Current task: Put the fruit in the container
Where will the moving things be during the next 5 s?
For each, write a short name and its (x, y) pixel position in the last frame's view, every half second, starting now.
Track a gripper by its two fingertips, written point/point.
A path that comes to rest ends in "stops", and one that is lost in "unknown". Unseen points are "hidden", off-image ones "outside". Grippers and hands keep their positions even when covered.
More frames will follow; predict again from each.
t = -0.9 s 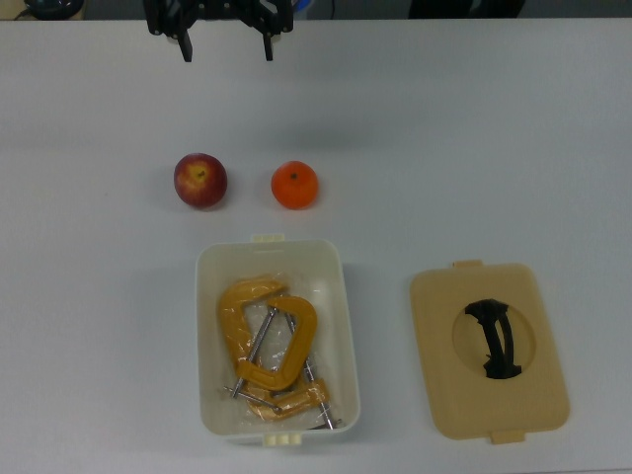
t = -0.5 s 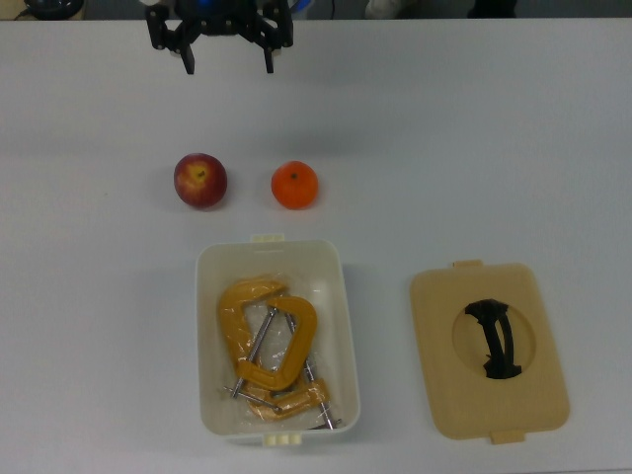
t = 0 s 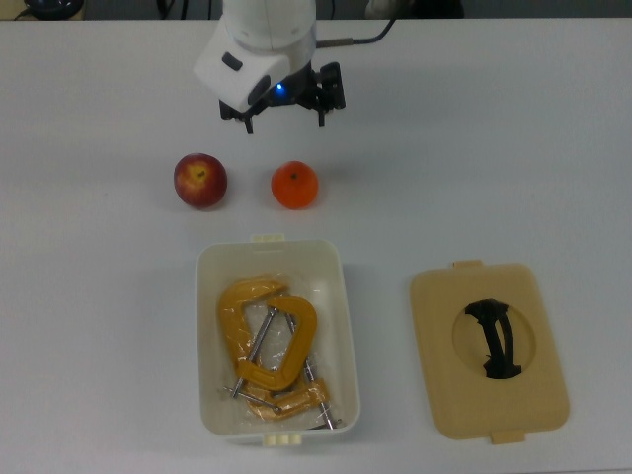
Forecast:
orange mandarin: (294, 185) (294, 185) (294, 185) (292, 185) (266, 185) (274, 272) (265, 340) (266, 347) stops
red apple: (200, 181) (200, 181) (200, 181) (200, 181) (200, 181) (200, 181) (200, 181) (200, 181) (199, 180) (187, 180) (174, 201)
gripper: (253, 129)/(318, 122) (265, 161)/(323, 153) (272, 184)/(327, 175) (273, 188)/(316, 180) (240, 185)/(293, 181) (246, 266)/(303, 267) (224, 244)/(292, 253) (188, 175)/(251, 166) (178, 189)/(234, 179) (157, 184)/(209, 175) (139, 191)/(197, 188)

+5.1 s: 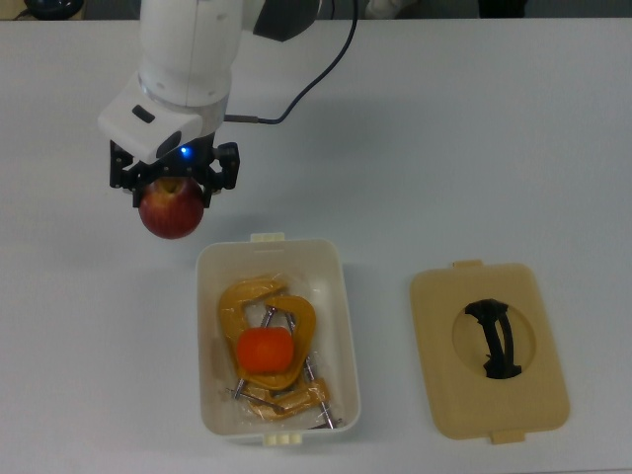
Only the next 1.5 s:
red apple: (171, 206) (234, 293) (238, 296) (240, 297)
gripper: (139, 202)/(201, 202) (199, 284)/(264, 293) (217, 283)/(284, 299) (184, 156)/(255, 170)

